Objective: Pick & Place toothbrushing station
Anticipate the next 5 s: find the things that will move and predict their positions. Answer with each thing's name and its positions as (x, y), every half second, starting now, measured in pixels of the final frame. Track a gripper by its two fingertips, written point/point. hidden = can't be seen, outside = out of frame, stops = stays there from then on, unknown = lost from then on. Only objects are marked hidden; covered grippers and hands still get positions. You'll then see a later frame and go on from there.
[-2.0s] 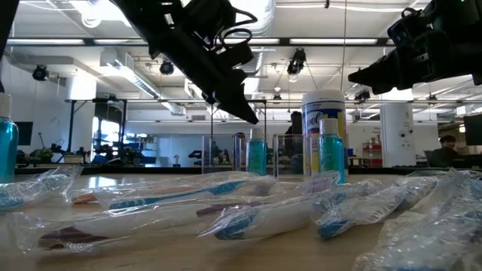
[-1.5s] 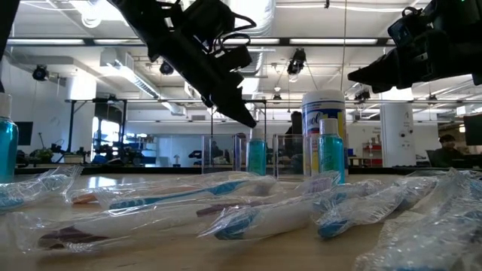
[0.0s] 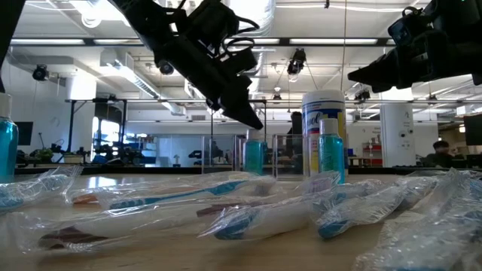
robot's left gripper: (261, 125)/(261, 125) (257, 128)/(257, 128) (258, 123)/(258, 123) (252, 101)/(252, 101) (188, 119)/(188, 119) (182, 147)/(182, 147) (193, 159)/(193, 159) (199, 171)/(199, 171) (204, 177)/(204, 177) (207, 175)/(208, 175) (209, 173)/(209, 173)
robot's right gripper: (348, 76)/(348, 76) (348, 76)/(348, 76) (348, 76)/(348, 76) (349, 79)/(349, 79) (344, 113)/(344, 113) (328, 138)/(328, 138) (313, 148)/(313, 148) (307, 151)/(307, 152) stops

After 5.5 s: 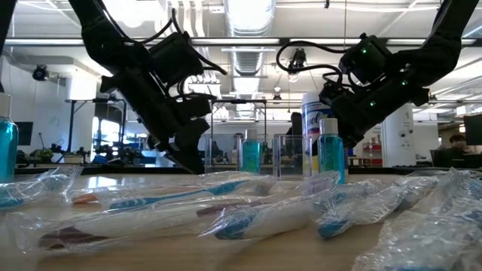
robot's left gripper: (209, 172)/(209, 172) (208, 168)/(208, 168) (196, 172)/(197, 172) (188, 123)/(188, 123) (164, 72)/(164, 72) (157, 83)/(157, 82) (161, 76)/(161, 75) stops
robot's right gripper: (307, 153)/(307, 153) (308, 154)/(308, 154) (312, 157)/(312, 157) (327, 135)/(327, 135) (351, 86)/(351, 86) (375, 104)/(370, 112) (365, 134)/(360, 145) (353, 146)/(352, 153) (338, 162)/(343, 165) (328, 167)/(335, 165) (330, 165)/(332, 164)

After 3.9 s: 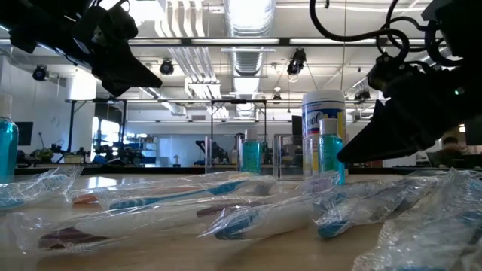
small blue mouthwash bottle: (331, 153) (328, 151) (326, 149) (320, 139) (308, 115) (314, 134) (334, 184) (334, 184) (334, 184) (332, 181) (324, 148)
wrapped blue and white toothbrush: (290, 212) (290, 212) (290, 212) (290, 212) (290, 212) (287, 212) (282, 213) stops
robot's left gripper: (161, 77)/(160, 76) (161, 77)/(160, 76) (161, 77)/(161, 76) (162, 75)/(161, 73) (172, 41)/(172, 40) (182, 44)/(182, 43) (183, 42)/(183, 42) (180, 49)/(180, 48) stops
robot's right gripper: (339, 157)/(345, 161) (328, 166)/(336, 165) (330, 166)/(333, 164) (316, 126)/(316, 127) (306, 50)/(306, 52) (329, 148)/(329, 148) (324, 139)/(324, 140) (353, 116)/(337, 128) (352, 190)/(333, 183) (343, 191)/(336, 188) (332, 175)/(329, 173)

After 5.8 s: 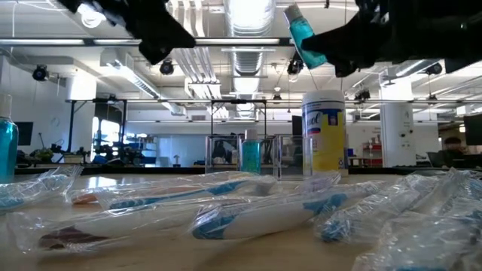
small blue mouthwash bottle: (305, 38) (301, 45) (297, 53) (294, 58) (294, 59) (294, 61) (291, 64) (276, 68) (251, 82) (252, 107) (249, 135)
robot's left gripper: (194, 39)/(193, 37) (258, 1)/outside (279, 33)/(283, 16) (277, 48)/(283, 33) (281, 41)/(283, 35) (282, 46)/(284, 40) (283, 44)/(284, 39) (263, 47)/(262, 42) (247, 60)/(244, 58) (250, 85)/(247, 84) (251, 116)/(248, 117)
robot's right gripper: (303, 45)/(302, 48) (297, 67)/(296, 69) (296, 68)/(295, 70) (292, 64)/(291, 65) (292, 63)/(291, 65) (292, 65)/(291, 67) (292, 55)/(291, 61) (307, 48)/(303, 58) (357, 31)/(343, 45) (362, 36)/(348, 50) (362, 36)/(348, 50)

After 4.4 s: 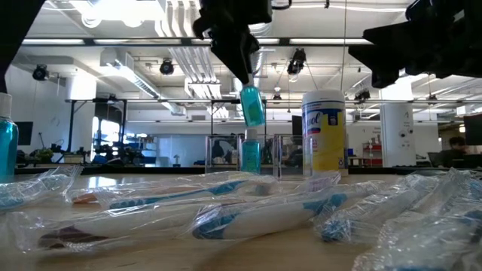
small blue mouthwash bottle: (251, 154) (250, 154) (250, 154) (251, 154) (256, 154) (260, 154) stops
small blue mouthwash bottle: (252, 101) (250, 129) (249, 148) (249, 152) stops
robot's left gripper: (249, 80)/(246, 80) (251, 110)/(248, 111) (250, 131)/(246, 132) (251, 136)/(246, 137) (253, 134)/(245, 137) (258, 110)/(252, 111) (265, 112)/(261, 112) (272, 115)/(272, 115) (264, 131)/(264, 131) (264, 126)/(264, 126) (214, 35)/(214, 34)

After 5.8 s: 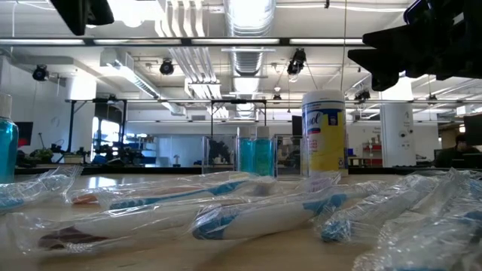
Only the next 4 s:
robot's left gripper: (83, 31)/(83, 31) (54, 12)/(48, 6) (54, 3)/outside (3, 66)/outside (15, 73)/outside (24, 79)/outside (18, 104)/outside (17, 110)/outside (10, 107)/outside

